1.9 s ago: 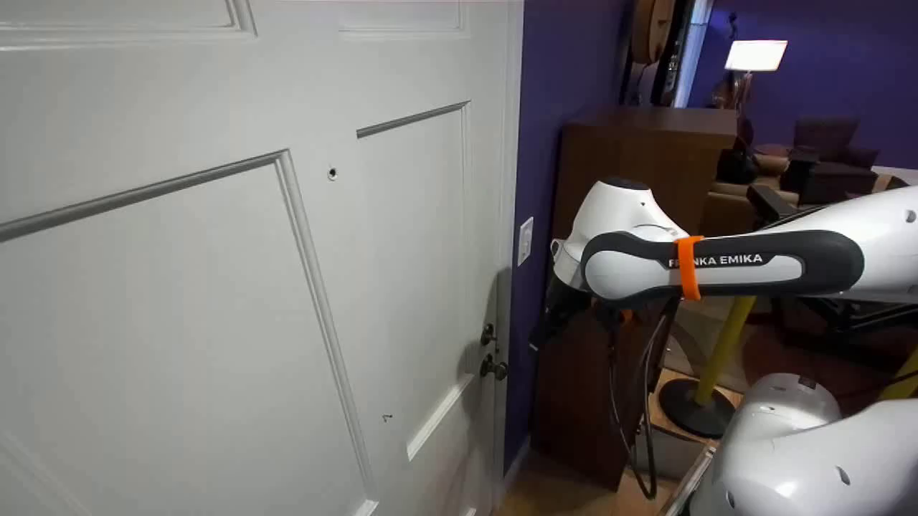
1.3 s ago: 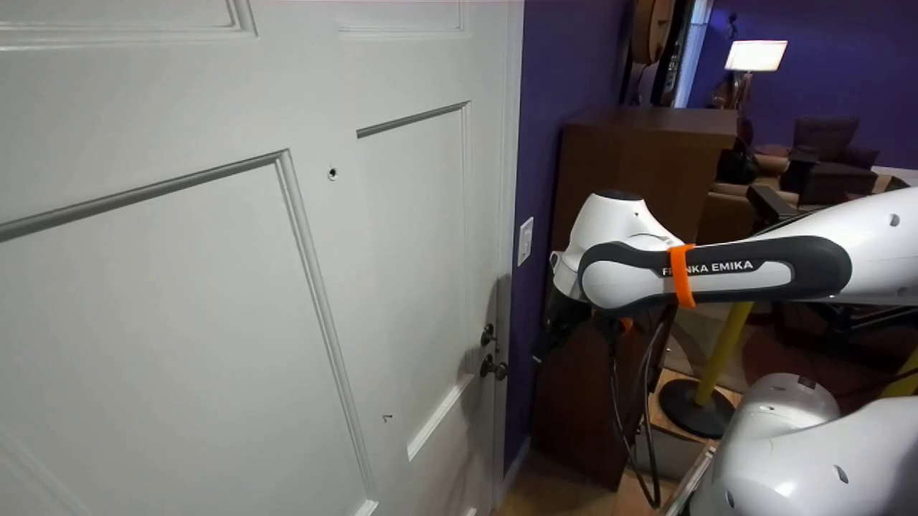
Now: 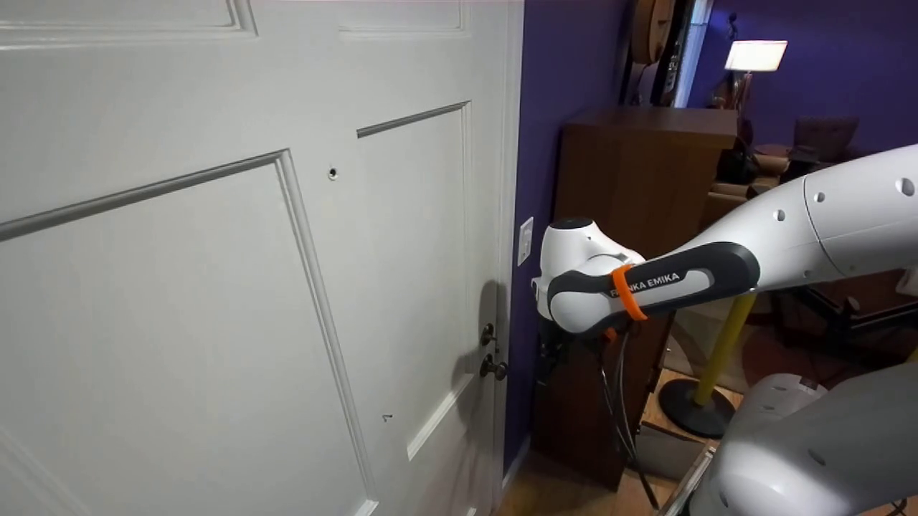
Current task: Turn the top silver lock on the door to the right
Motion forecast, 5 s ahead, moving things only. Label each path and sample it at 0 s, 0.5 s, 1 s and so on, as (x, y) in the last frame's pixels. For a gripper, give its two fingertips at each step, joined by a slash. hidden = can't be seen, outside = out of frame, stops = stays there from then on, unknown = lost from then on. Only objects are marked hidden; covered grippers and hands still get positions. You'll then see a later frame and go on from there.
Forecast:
gripper: (560, 363)/(542, 388) (543, 339)/(525, 365) (539, 339)/(518, 362) (532, 348)/(513, 371) (531, 356)/(512, 380) (535, 342)/(516, 366) (529, 336)/(508, 358) (523, 337)/(502, 358) (521, 335)/(500, 355) (514, 326)/(494, 347) (508, 331)/(490, 352)

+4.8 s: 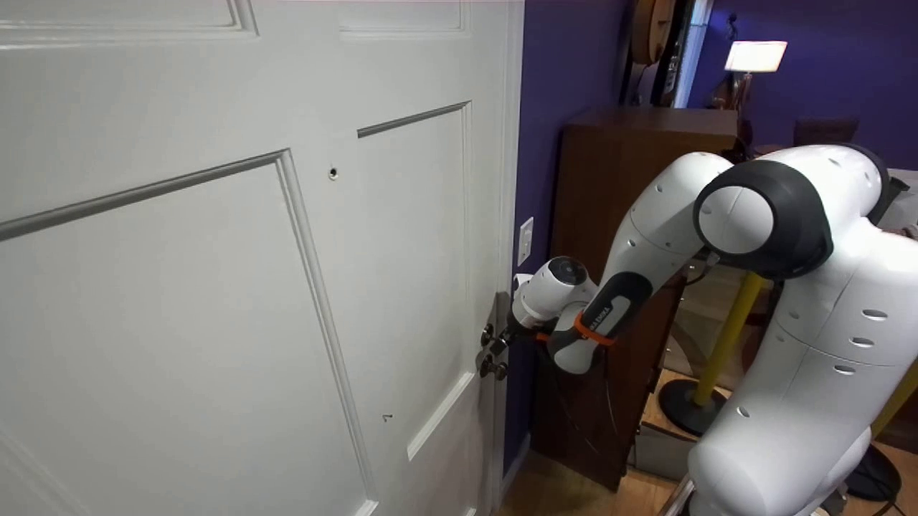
gripper: (511, 331)/(491, 351) (504, 337)/(489, 354) (499, 338)/(490, 348) (498, 335)/(487, 347) (494, 340)/(491, 342) stops

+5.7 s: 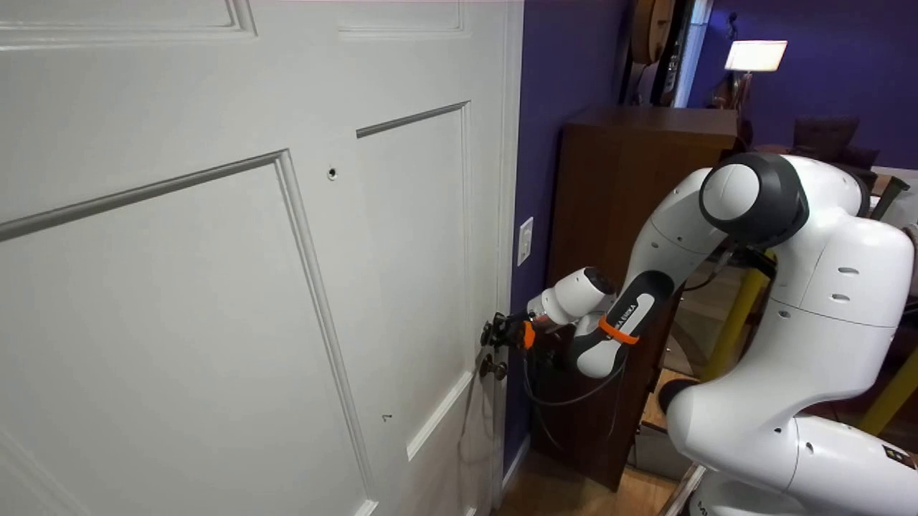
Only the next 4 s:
gripper: (492, 346)/(489, 344) (492, 346)/(489, 344) (498, 350)/(486, 340) (511, 354)/(486, 336) (525, 349)/(497, 338) (534, 343)/(505, 340) (541, 321)/(513, 325) (556, 321)/(528, 328) (561, 311)/(533, 317)

